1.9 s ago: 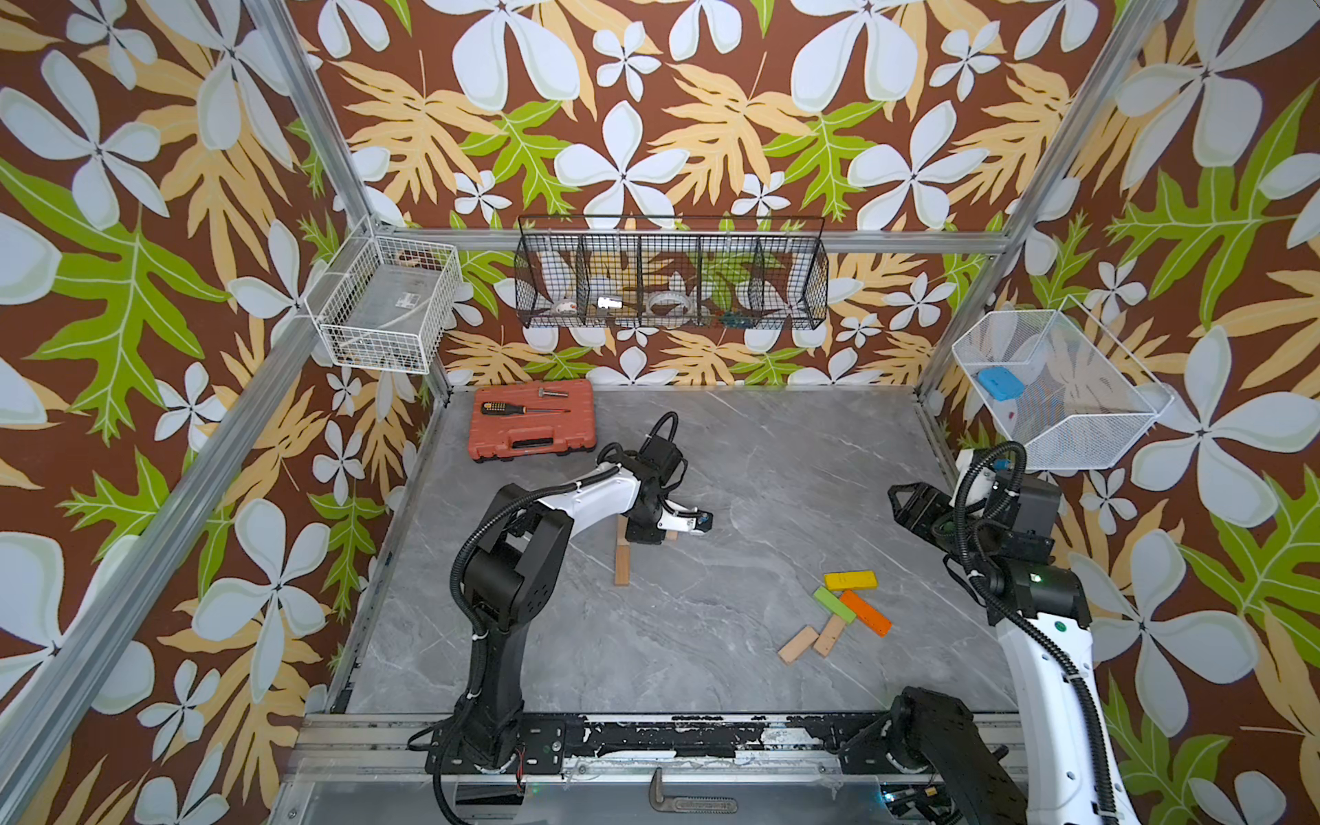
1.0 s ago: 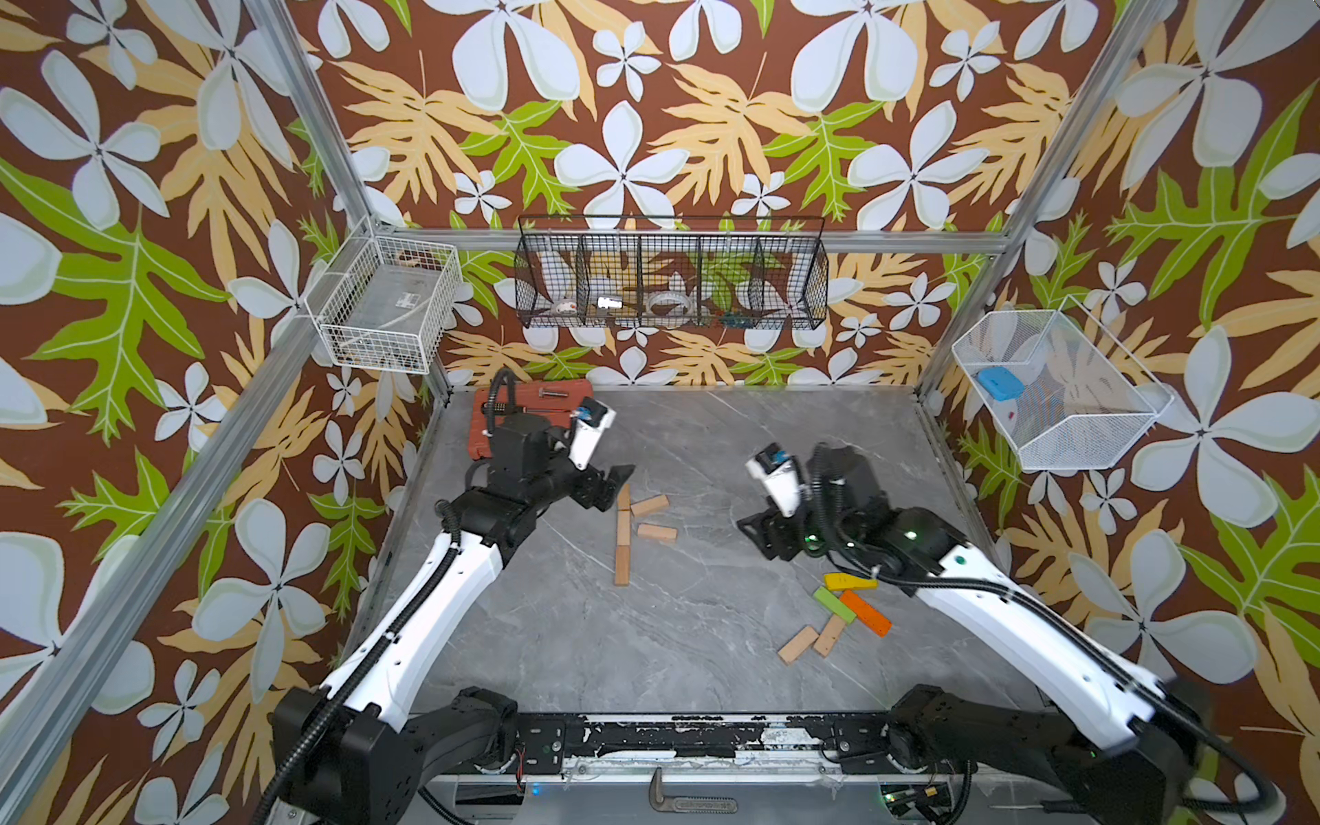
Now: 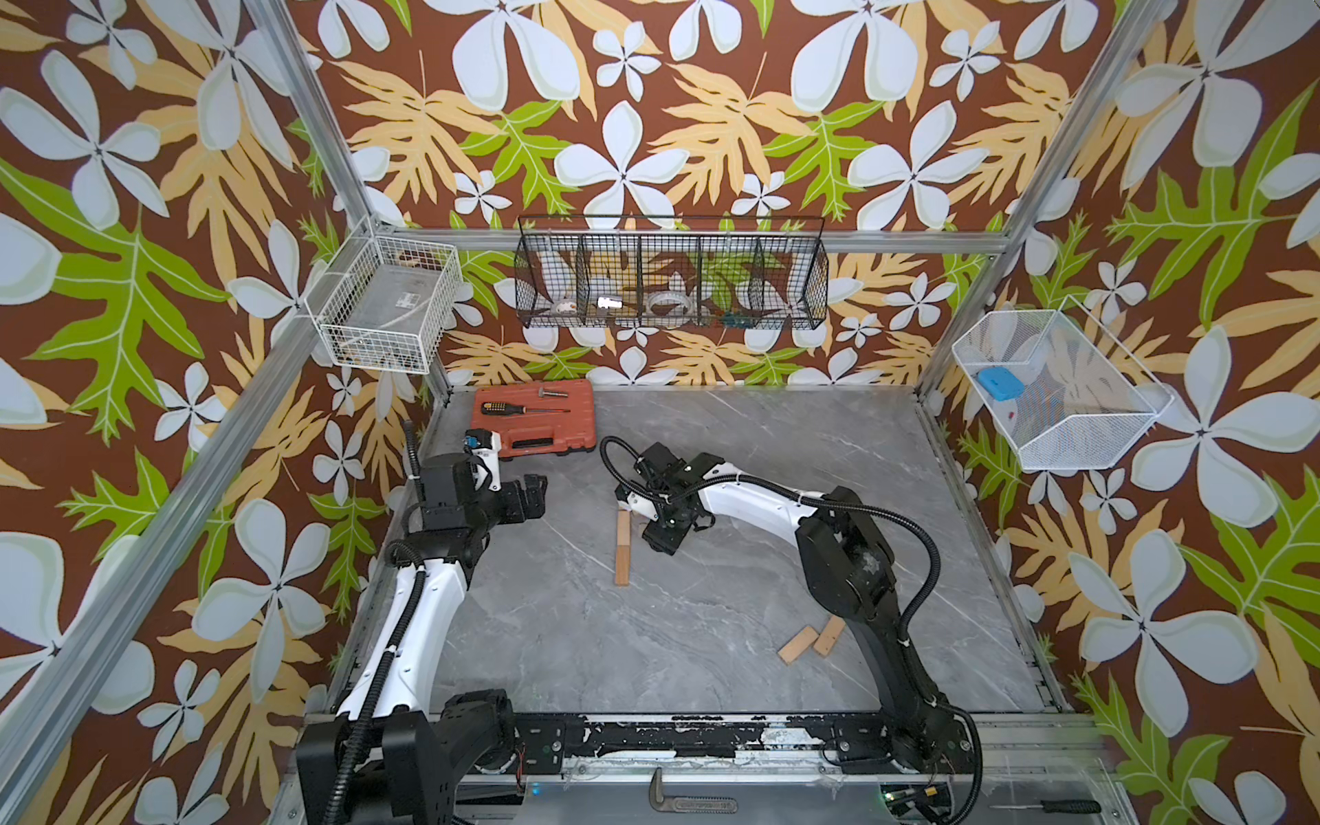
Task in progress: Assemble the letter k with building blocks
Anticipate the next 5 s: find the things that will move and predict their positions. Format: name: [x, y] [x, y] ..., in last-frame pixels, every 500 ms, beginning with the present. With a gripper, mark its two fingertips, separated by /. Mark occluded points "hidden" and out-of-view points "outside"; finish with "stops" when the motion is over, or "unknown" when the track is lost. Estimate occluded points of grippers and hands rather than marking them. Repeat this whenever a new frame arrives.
robot's left gripper: [496, 485]/[545, 480] [498, 486]/[546, 482] [498, 487]/[547, 483] [498, 487]/[547, 483] [498, 487]/[547, 483] [499, 487]/[548, 483] [642, 492]/[683, 516] [786, 576]/[828, 608] [788, 615]/[821, 647] [791, 632]/[809, 650] [778, 611]/[790, 620]
robot's right gripper: [655, 548]/[668, 525] [656, 545]/[664, 531] [651, 544]/[659, 534] [648, 545]/[655, 535] [646, 548]/[657, 534] [657, 524]/[671, 507] [792, 488]/[822, 489] [906, 520]/[935, 540] [943, 520]/[976, 545] [934, 519]/[966, 543] [933, 514]/[965, 538]

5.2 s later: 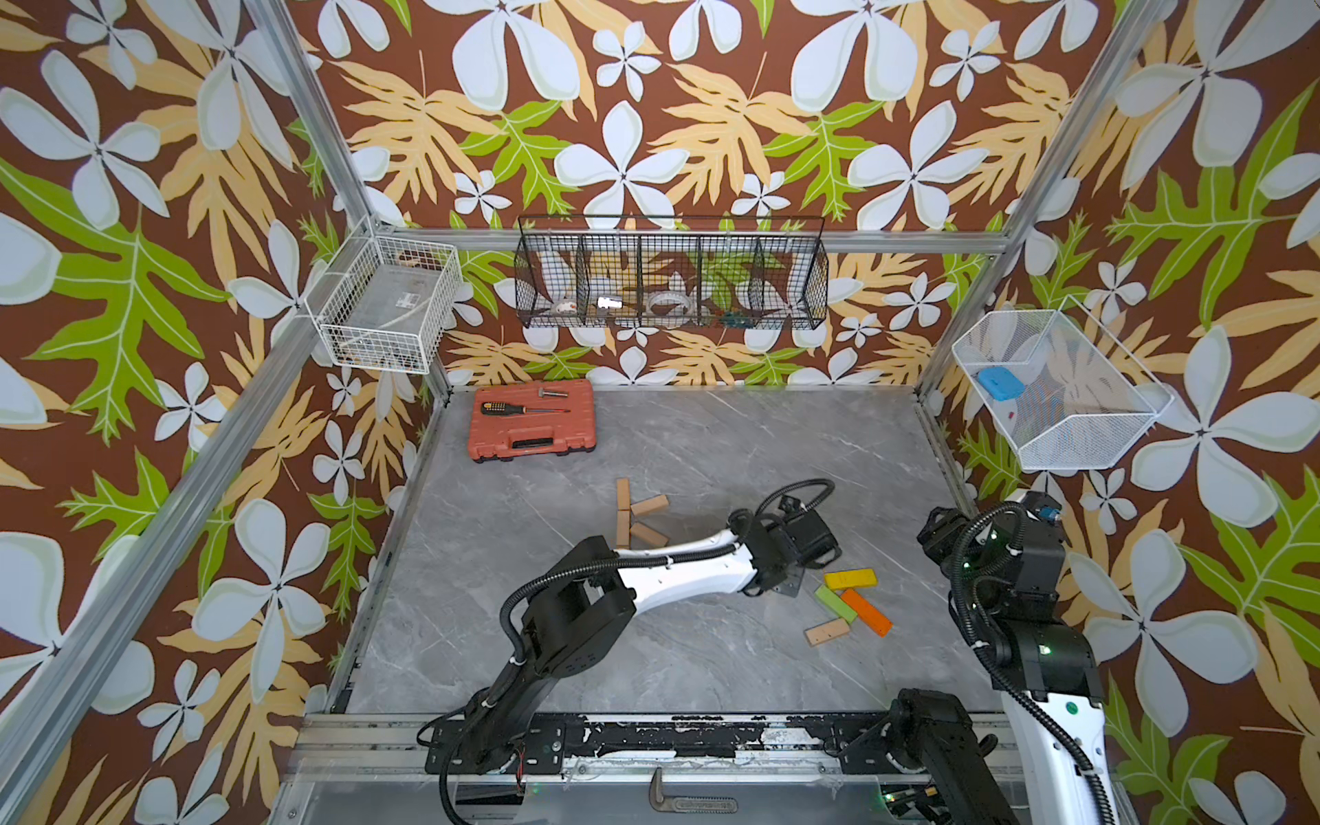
robot's left gripper: [766, 565]/[780, 570] [713, 479]/[725, 477] [707, 487]/[718, 486] [705, 488]/[717, 488] [702, 486]/[723, 486] [706, 438]/[741, 433] [733, 503]/[765, 515] [832, 592]/[860, 627] [828, 603]/[852, 638] [826, 618]/[840, 640] [819, 626]/[828, 638]
robot's right gripper: [935, 510]/[965, 536] [907, 507]/[935, 532] [903, 510]/[931, 536] [903, 509]/[931, 536] [904, 508]/[933, 535] [898, 509]/[927, 535] [888, 526]/[918, 550] [920, 541]/[954, 570] [963, 555]/[998, 590] [969, 557]/[1003, 593] [958, 555]/[992, 591]

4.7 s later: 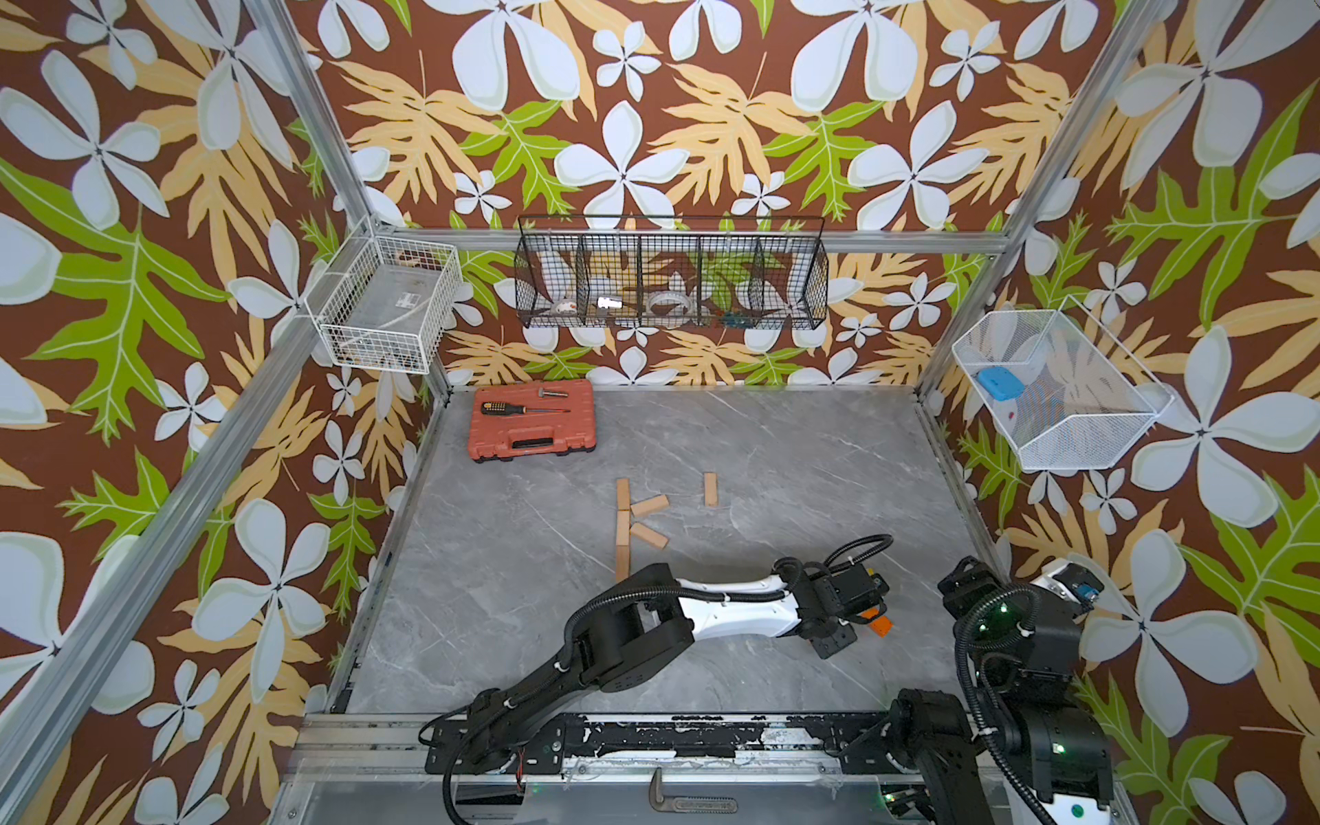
robot's left gripper: [828, 624]/[835, 636] [810, 595]/[822, 605] [753, 522]/[767, 524] [725, 518]/[738, 516] [716, 520]/[728, 520] [709, 521]/[721, 520] [708, 518]/[728, 517] [647, 470]/[669, 465] [567, 471]/[595, 469] [572, 475]/[604, 476] [573, 478]/[605, 478]
robot's right gripper: [966, 558]/[1000, 594] [938, 549]/[972, 583] [921, 541]/[952, 571] [831, 531]/[864, 544] [827, 532]/[860, 545] [827, 530]/[860, 544] [827, 527]/[859, 541] [763, 533]/[797, 537] [707, 533]/[733, 531] stops

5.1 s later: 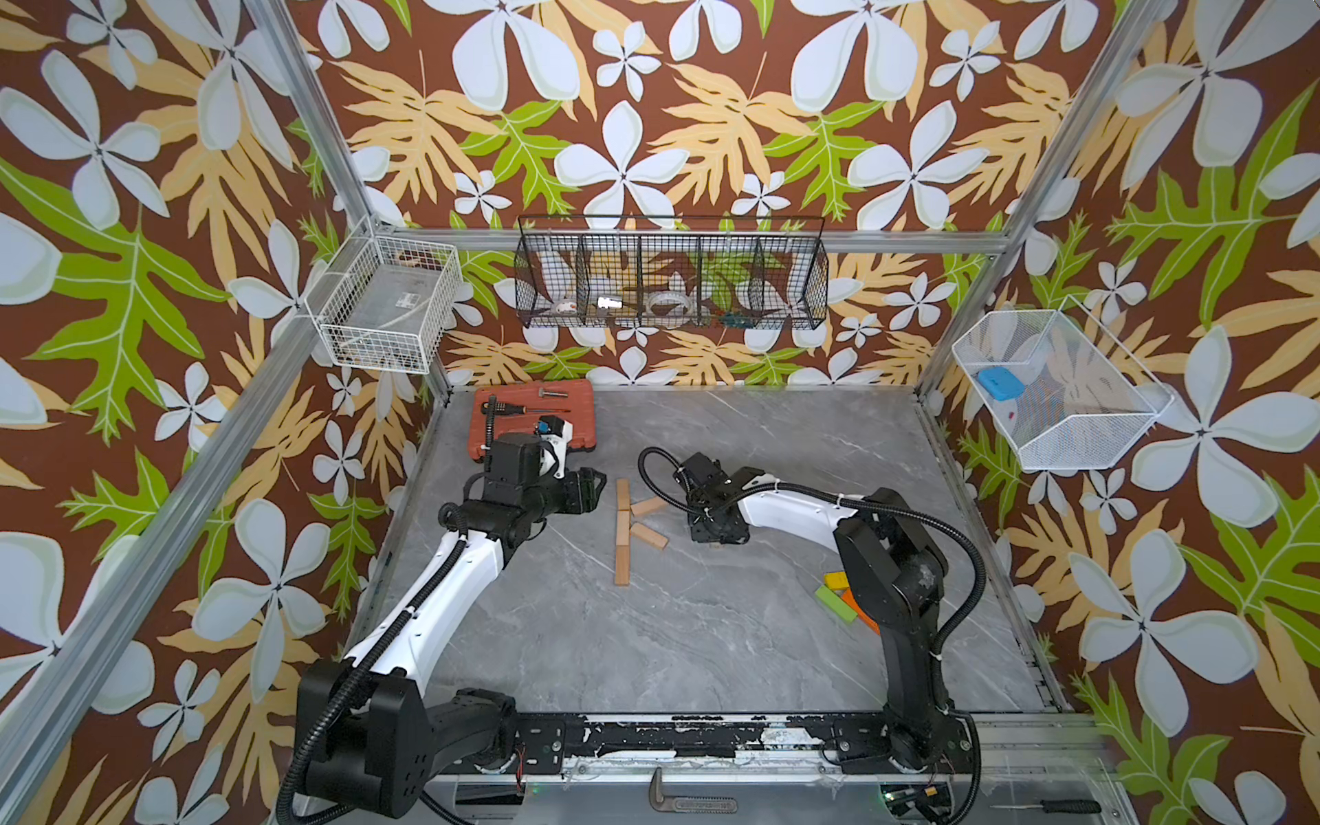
robot's left gripper: [573, 478]/[605, 478] [573, 478]/[605, 479] [573, 478]/[605, 479] [573, 478]/[605, 479] [574, 478]/[605, 478] [574, 478]/[605, 479] [594, 479]/[624, 483] [613, 476]/[647, 494] stops
robot's right gripper: [706, 530]/[723, 528] [708, 527]/[722, 527] [705, 524]/[719, 523] [707, 523]/[720, 523] [705, 521]/[721, 521] [697, 501]/[726, 502] [767, 491]/[799, 480] [836, 587]/[860, 563] [840, 616]/[855, 593] [831, 608]/[842, 589] [831, 611]/[841, 592]

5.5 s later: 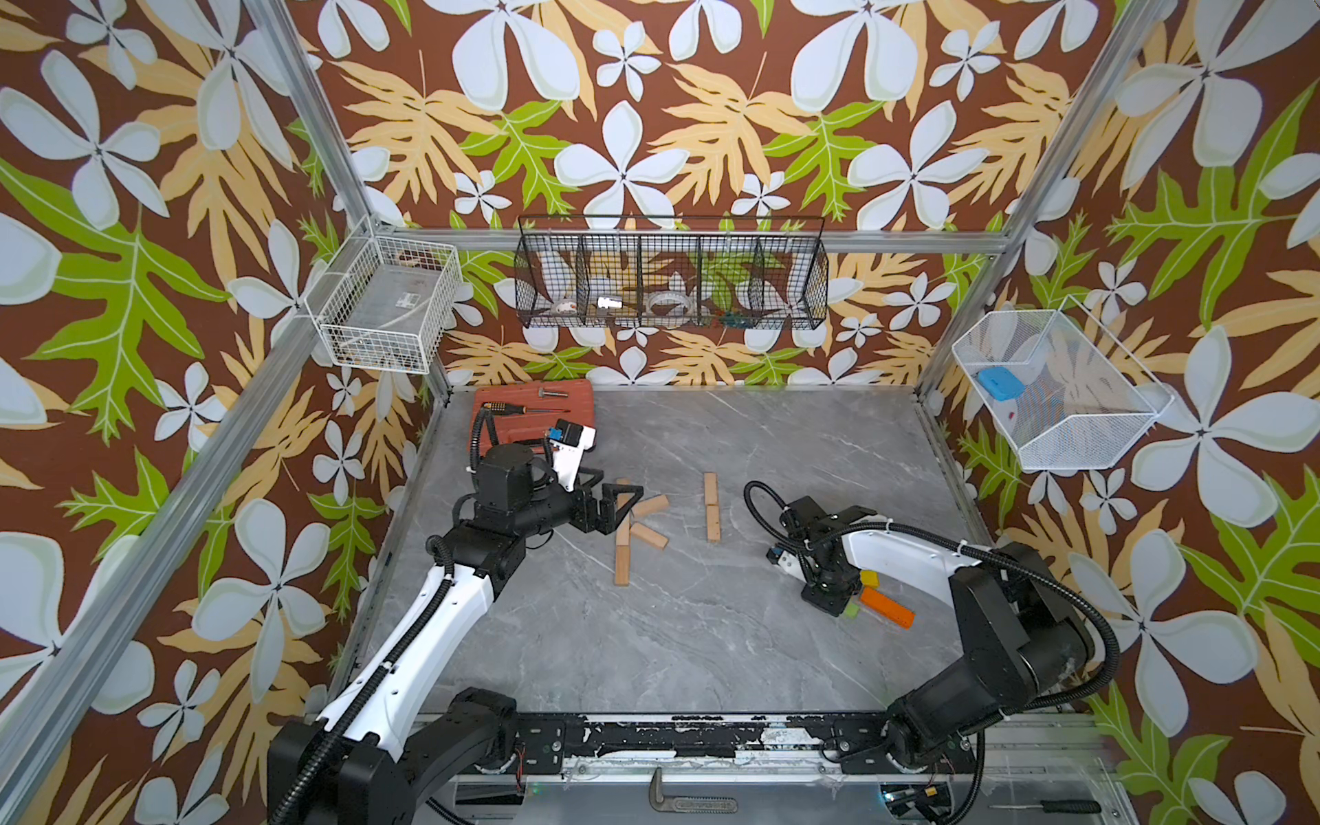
green block: [837, 600] [831, 590] [773, 563] [718, 577] [712, 577] [715, 579] [716, 580] [715, 577] [714, 572] stops
robot's left gripper: [603, 474]/[641, 490] [602, 474]/[640, 490] [596, 473]/[637, 488] [575, 469]/[621, 482] [560, 466]/[610, 478] stops
robot's right gripper: [829, 607]/[836, 594] [823, 592]/[828, 583] [766, 561]/[775, 556] [713, 570]/[722, 569] [703, 572]/[720, 571] [709, 572]/[725, 572] [710, 572]/[721, 572] [709, 569]/[720, 569] [709, 563]/[721, 564] stops

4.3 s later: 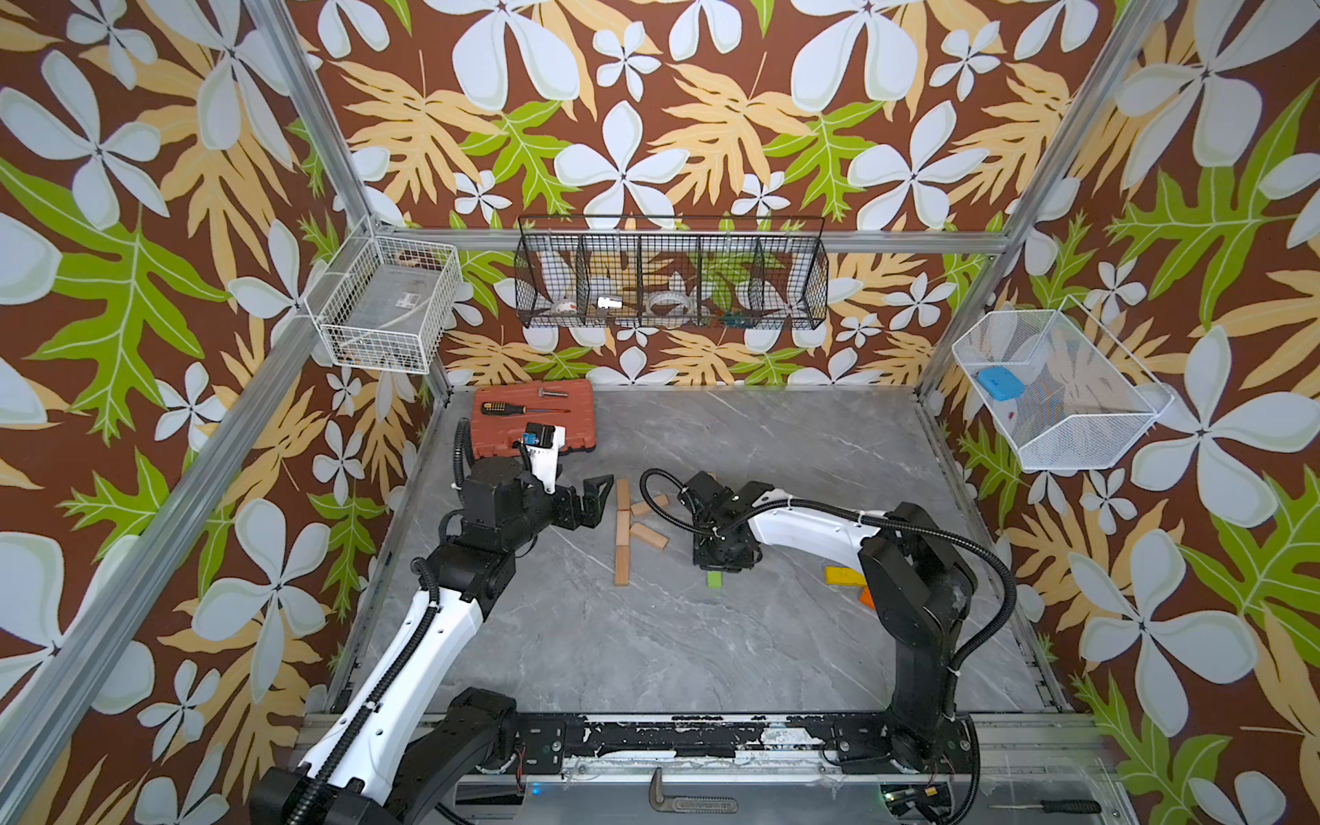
robot's left gripper: [562, 467]/[611, 478] [562, 467]/[611, 478] [562, 467]/[611, 478] [562, 468]/[611, 478] [562, 468]/[611, 479] [562, 468]/[611, 479] [562, 468]/[611, 479] [562, 468]/[610, 478] [561, 468]/[610, 478] [568, 469]/[615, 480] [638, 489]/[672, 522]
robot's right gripper: [709, 563]/[721, 564] [712, 557]/[724, 559] [711, 556]/[724, 558] [710, 556]/[724, 557] [709, 553]/[725, 555] [708, 550]/[727, 552] [703, 546]/[725, 548] [703, 549]/[724, 551] [703, 549]/[723, 551] [750, 504]/[773, 510] [859, 543]/[883, 562]

